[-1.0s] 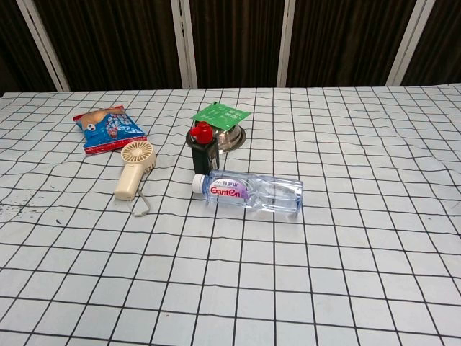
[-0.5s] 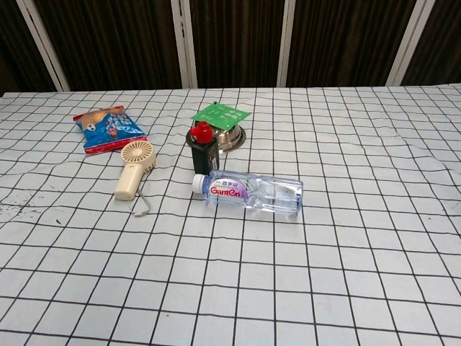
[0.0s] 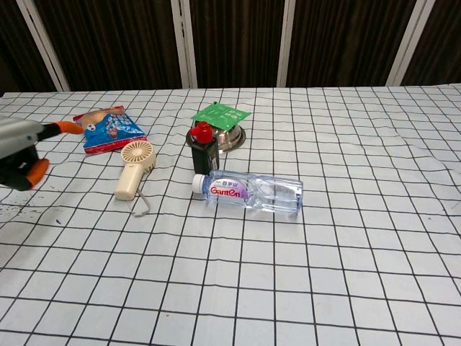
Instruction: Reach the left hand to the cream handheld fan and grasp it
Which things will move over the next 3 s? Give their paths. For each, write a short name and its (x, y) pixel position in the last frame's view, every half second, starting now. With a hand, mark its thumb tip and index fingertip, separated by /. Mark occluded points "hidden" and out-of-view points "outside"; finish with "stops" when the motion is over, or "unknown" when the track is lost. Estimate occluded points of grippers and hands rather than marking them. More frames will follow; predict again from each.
left robot hand: (46, 161)/(82, 130) (89, 177)/(120, 149) (99, 187)/(128, 159) (102, 189)/(131, 162) (102, 193)/(132, 163) (105, 192)/(133, 159) (106, 173)/(131, 135)

